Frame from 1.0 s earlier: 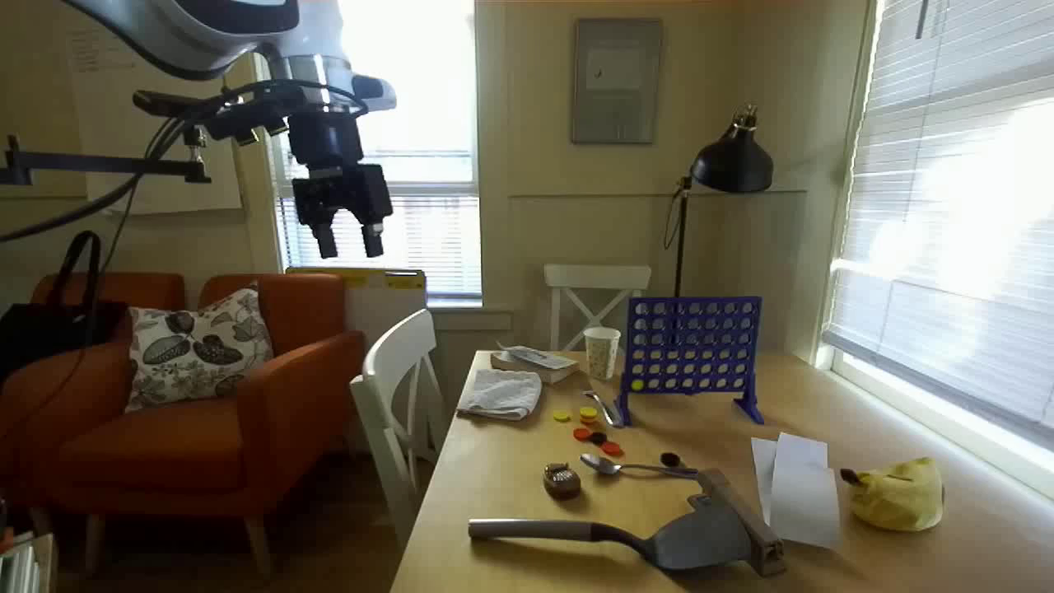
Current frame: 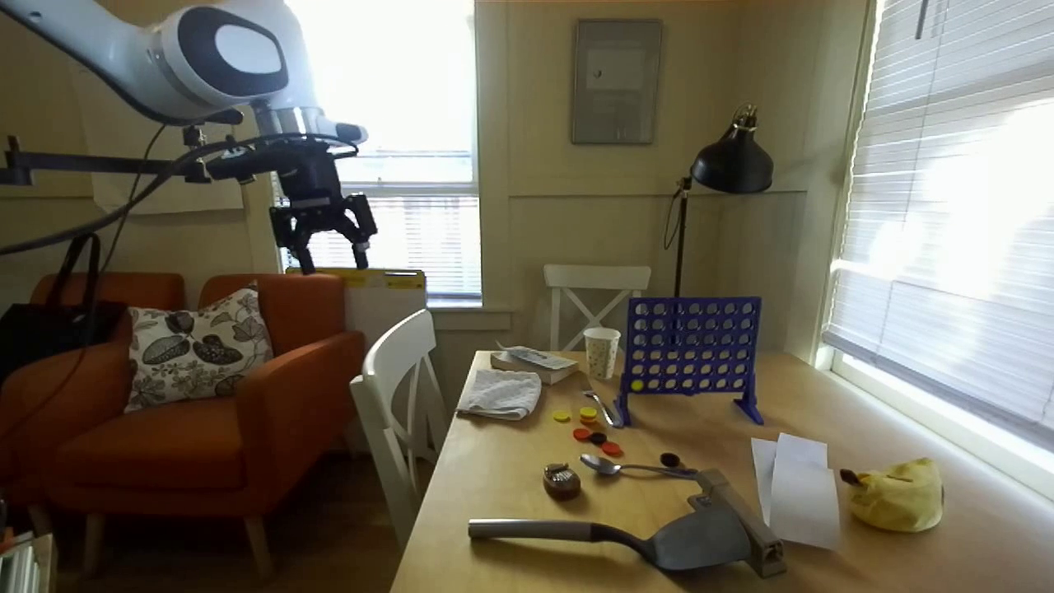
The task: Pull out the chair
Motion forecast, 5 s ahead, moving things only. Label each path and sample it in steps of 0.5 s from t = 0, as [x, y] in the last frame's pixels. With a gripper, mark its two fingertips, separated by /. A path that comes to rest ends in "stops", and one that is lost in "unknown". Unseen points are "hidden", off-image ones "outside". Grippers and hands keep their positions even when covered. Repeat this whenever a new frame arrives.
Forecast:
white wooden chair with grey cushion: [415, 448] [415, 448] [415, 448] [415, 448] [415, 448] [415, 448] [415, 448] [412, 448] [398, 450] [378, 452] [357, 455]
gripper: [364, 269]/[315, 275] [374, 312]/[324, 320] [377, 315]/[328, 323] [381, 324]/[335, 336] [392, 330]/[350, 347] [405, 339]/[370, 354] [395, 354]/[381, 360] [392, 355]/[380, 359] [383, 354]/[370, 358] [357, 353]/[344, 356] [328, 354]/[314, 356]

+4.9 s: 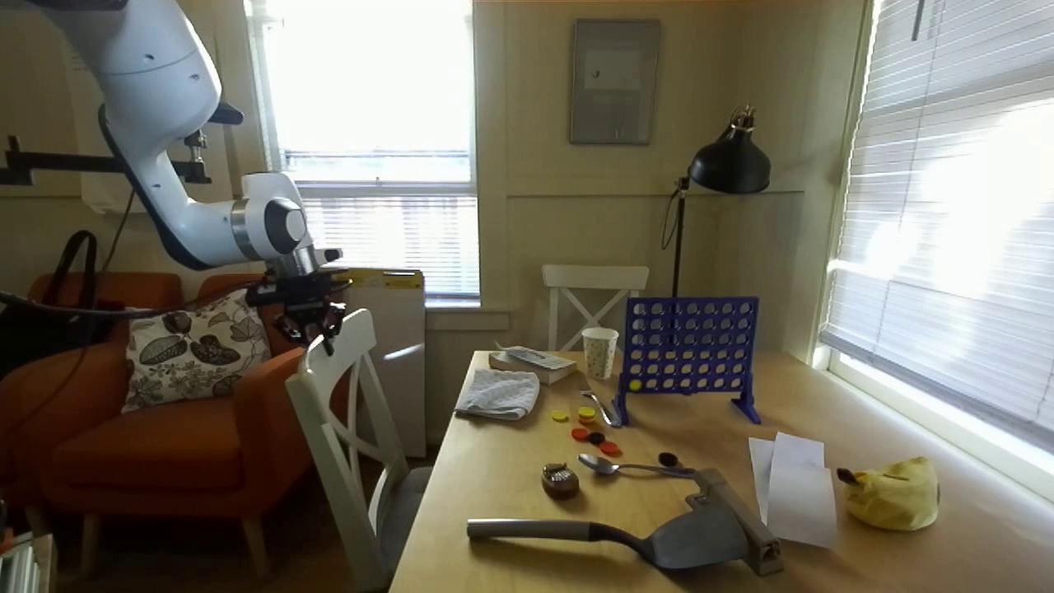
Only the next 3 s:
white wooden chair with grey cushion: [359, 455] [342, 456] [331, 458] stops
gripper: [331, 353]/[318, 356] [305, 355]/[292, 359] [295, 352]/[275, 359] [270, 312]/[227, 330] [298, 286]/[254, 306] [303, 268]/[253, 276] [283, 201]/[232, 200]

